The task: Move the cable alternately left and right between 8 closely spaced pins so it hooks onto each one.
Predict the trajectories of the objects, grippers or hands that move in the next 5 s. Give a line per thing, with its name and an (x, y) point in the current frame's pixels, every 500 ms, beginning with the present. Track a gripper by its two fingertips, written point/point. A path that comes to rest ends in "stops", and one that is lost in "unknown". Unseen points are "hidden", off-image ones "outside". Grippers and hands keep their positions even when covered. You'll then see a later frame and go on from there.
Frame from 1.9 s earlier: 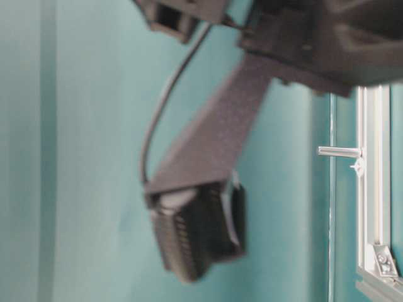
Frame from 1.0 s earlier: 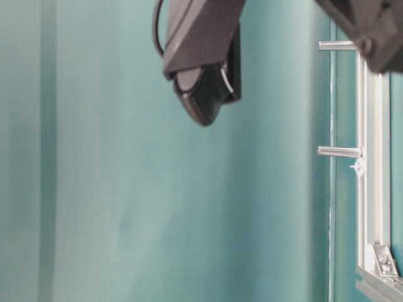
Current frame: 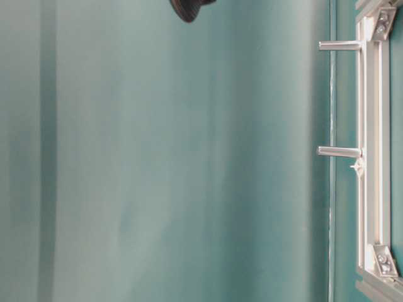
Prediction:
robot's right gripper: outside outside outside outside (390, 26)/(393, 4) (395, 84)/(399, 62) (389, 116)/(394, 94) outside outside outside outside

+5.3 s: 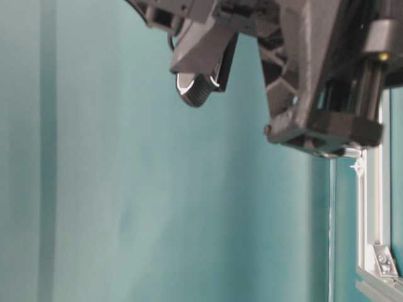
robot's right gripper: outside outside outside outside outside outside outside outside outside (396, 229)/(401, 204) outside

